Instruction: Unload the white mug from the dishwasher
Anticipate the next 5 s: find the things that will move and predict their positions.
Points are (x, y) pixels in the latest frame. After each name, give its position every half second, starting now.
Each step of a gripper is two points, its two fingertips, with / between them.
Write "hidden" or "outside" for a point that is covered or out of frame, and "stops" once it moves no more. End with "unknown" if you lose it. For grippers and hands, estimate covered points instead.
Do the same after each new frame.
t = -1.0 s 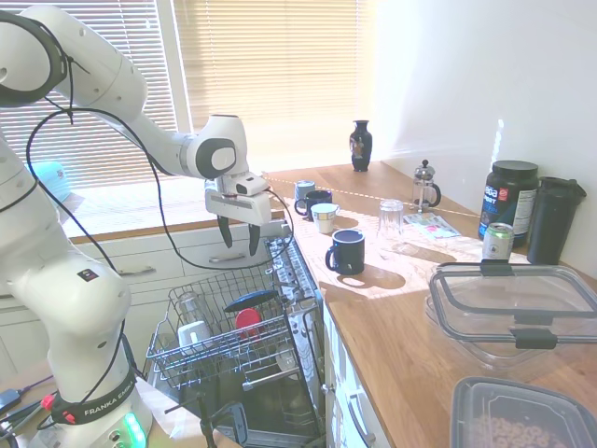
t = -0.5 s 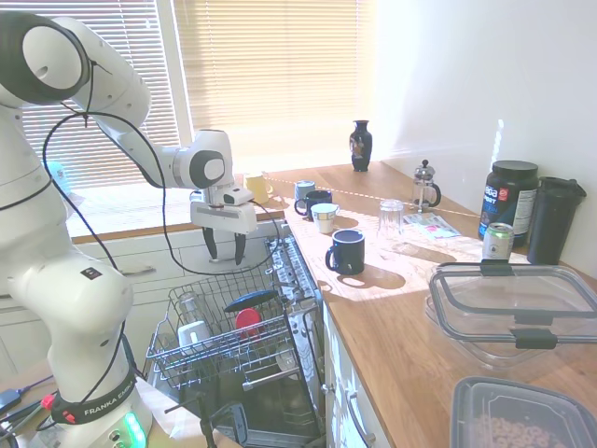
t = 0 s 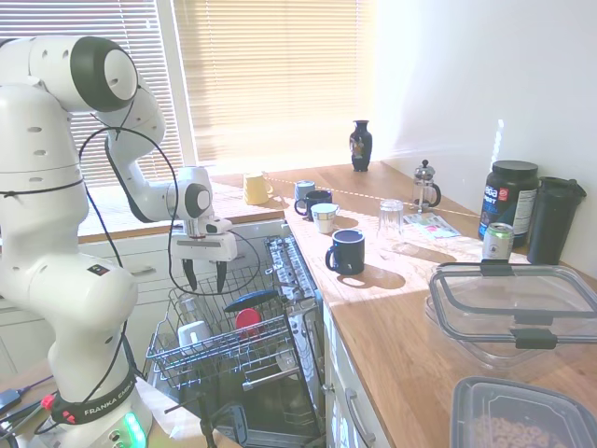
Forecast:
white mug: (195, 338) (195, 338) (195, 338) (195, 338) (195, 338) (195, 338) (195, 338) (196, 337) (196, 336) (193, 330) (190, 321)
gripper: (220, 289)/(197, 288) (213, 305)/(188, 307) (211, 315)/(185, 319) (212, 317)/(186, 323) (199, 351)/(173, 358) (208, 348)/(183, 355) (207, 348)/(185, 354) (200, 350)/(192, 352) (195, 351)/(194, 351) (189, 345)/(188, 346) (184, 334)/(183, 334)

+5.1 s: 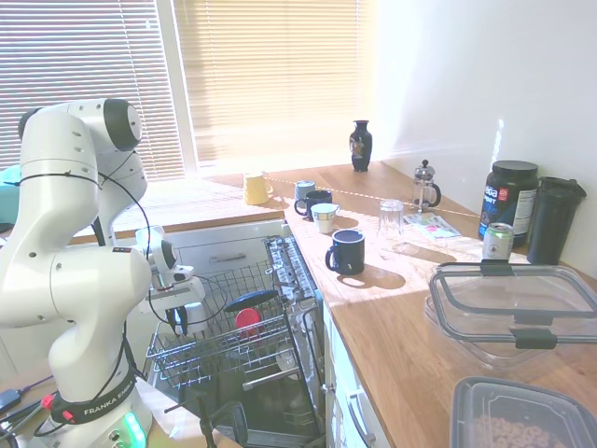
white mug: (189, 319) (189, 304) (199, 278) (213, 252) (243, 238) (269, 231) (294, 225) (313, 225) (322, 234) (329, 234) (328, 233)
gripper: (184, 331)/(183, 331) (184, 315)/(183, 315) (191, 295)/(190, 295) (201, 264)/(200, 264) (233, 246)/(232, 246) (259, 231)/(258, 231) (285, 234)/(283, 234) (304, 238)/(303, 238) (313, 245)/(312, 244) (319, 245)/(318, 245) (323, 244)/(317, 243)

